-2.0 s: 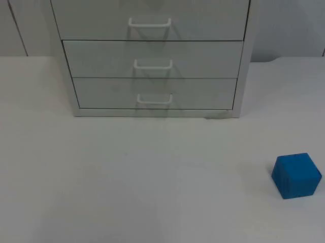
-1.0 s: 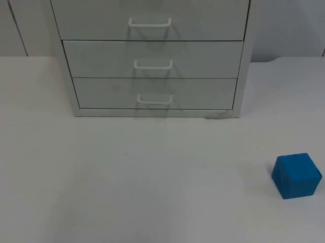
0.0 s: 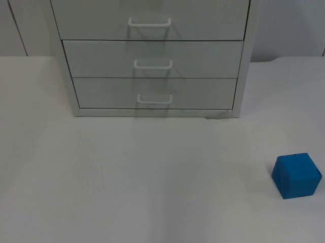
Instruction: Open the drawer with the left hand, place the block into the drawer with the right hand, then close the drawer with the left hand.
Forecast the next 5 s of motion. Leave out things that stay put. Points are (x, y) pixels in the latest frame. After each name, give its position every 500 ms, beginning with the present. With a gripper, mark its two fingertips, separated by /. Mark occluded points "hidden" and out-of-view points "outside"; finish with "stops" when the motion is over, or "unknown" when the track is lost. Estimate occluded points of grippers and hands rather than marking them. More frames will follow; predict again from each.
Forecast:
robot's left gripper: outside (78, 44)/(106, 91) (151, 71)/(158, 127) (172, 109)/(174, 159) (173, 89)/(179, 134) (166, 99)/(171, 141) (158, 107)/(163, 148) (154, 108)/(159, 140) (160, 107)/(164, 127) (152, 105)/(156, 124) (154, 109)/(155, 114)

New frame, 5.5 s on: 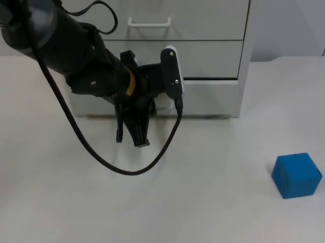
white drawer with handle: (155, 95) (154, 101) (153, 109) (152, 114) (151, 127) (151, 127) (150, 132) stops
robot's left gripper: (153, 112)/(154, 117) (152, 123)/(152, 127) (149, 138)/(149, 142) (143, 149)/(143, 154) (145, 180)/(145, 184) (146, 180)/(146, 184) (151, 179)/(152, 197) (135, 159)/(142, 195) (84, 32)/(133, 79) outside outside

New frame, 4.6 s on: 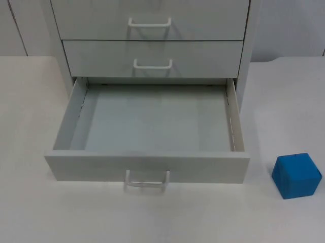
robot's right gripper: outside outside outside outside outside outside (305, 149)/outside (295, 162)/outside (294, 161)/outside (286, 180)/outside (291, 174)/(316, 172)

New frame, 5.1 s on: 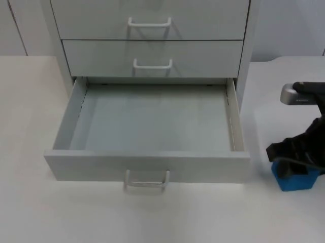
blue cube block: (296, 169) (298, 113) (286, 60) (218, 31) (160, 56) (142, 101) (138, 120) (154, 112) (156, 121) stops
robot's right gripper: (289, 171)/(315, 170) (298, 110)/(324, 108) (290, 64)/(317, 57) (211, 15)/(236, 3) (159, 55)/(179, 40) (143, 104)/(160, 88) (135, 124)/(151, 109) (151, 112)/(168, 100) (153, 126)/(169, 113) (146, 127)/(173, 108) (143, 122)/(175, 100)

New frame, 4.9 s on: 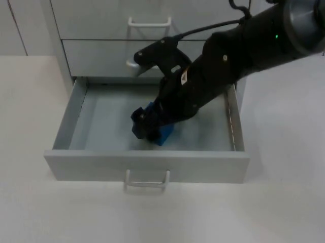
robot's left gripper: outside outside outside outside outside outside outside outside outside/(94, 24) (155, 72)/(155, 141) (158, 130)/(149, 192)
robot's right gripper: (144, 126)/(175, 103) (139, 94)/(176, 72) (151, 53)/(195, 36) (186, 13)/outside outside outside outside outside outside outside outside

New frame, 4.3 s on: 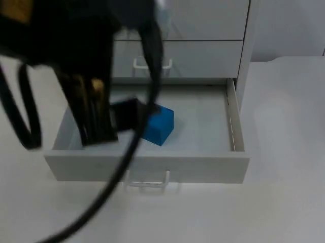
white drawer with handle: (150, 131) (150, 131) (150, 131) (150, 131) (150, 131) (150, 131) (150, 131) (150, 131) (150, 130) (151, 125) (153, 116)
blue cube block: (155, 124) hidden hidden hidden (155, 124) (155, 124) (155, 124) (155, 123) (155, 122) (156, 116) (158, 104)
robot's left gripper: (127, 18)/(143, 91) (158, 115)/(151, 178) (141, 150)/(136, 187) (139, 160)/(139, 160) (142, 176)/(142, 176) (146, 188)/(146, 188) (146, 206)/(146, 206) (149, 212)/(149, 212) (146, 205)/(146, 205) (140, 194)/(140, 194) (147, 164)/(147, 164)

